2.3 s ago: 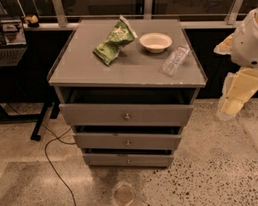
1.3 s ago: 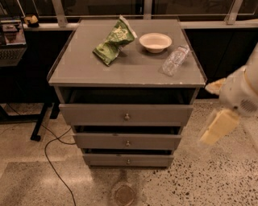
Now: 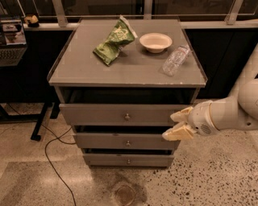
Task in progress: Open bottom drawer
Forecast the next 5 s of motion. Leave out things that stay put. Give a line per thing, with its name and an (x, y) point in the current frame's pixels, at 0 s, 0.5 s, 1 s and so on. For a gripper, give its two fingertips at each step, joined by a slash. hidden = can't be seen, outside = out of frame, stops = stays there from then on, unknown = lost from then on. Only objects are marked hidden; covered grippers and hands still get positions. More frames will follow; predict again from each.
robot gripper: (163, 136)/(171, 117) (163, 137)/(168, 126) (162, 138)/(164, 134) (159, 141)/(161, 138) (156, 144)/(158, 141) (154, 148)/(155, 145) (157, 159)/(158, 156) (157, 166)/(158, 163) (155, 170)/(156, 167) (152, 167)/(153, 164) (149, 165)/(150, 162)

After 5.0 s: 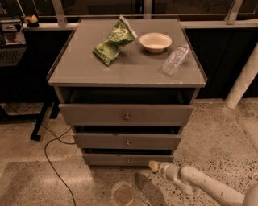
robot gripper: (149, 165)/(150, 162) (149, 163)/(150, 160) (149, 161)/(150, 158) (148, 155)/(149, 152) (148, 153)/(150, 151) (149, 154)/(150, 151) (149, 154)/(150, 151) (148, 154)/(149, 151) (147, 155)/(148, 152) (149, 157)/(150, 154) (150, 159)/(152, 156)

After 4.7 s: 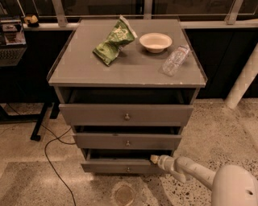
gray drawer with metal knob: (128, 162) (128, 162) (128, 162) (128, 163) (128, 163) (128, 166) (128, 169) (128, 169) (127, 171) (127, 172) (127, 174)
robot gripper: (150, 159)/(152, 156) (150, 159)/(151, 156) (148, 159)/(148, 156) (148, 160)/(148, 157) (148, 161)/(149, 159) (150, 166)/(151, 163) (152, 170)/(153, 167) (151, 171)/(152, 168) (150, 174)/(151, 171) (149, 177)/(150, 175) (150, 178)/(151, 176)

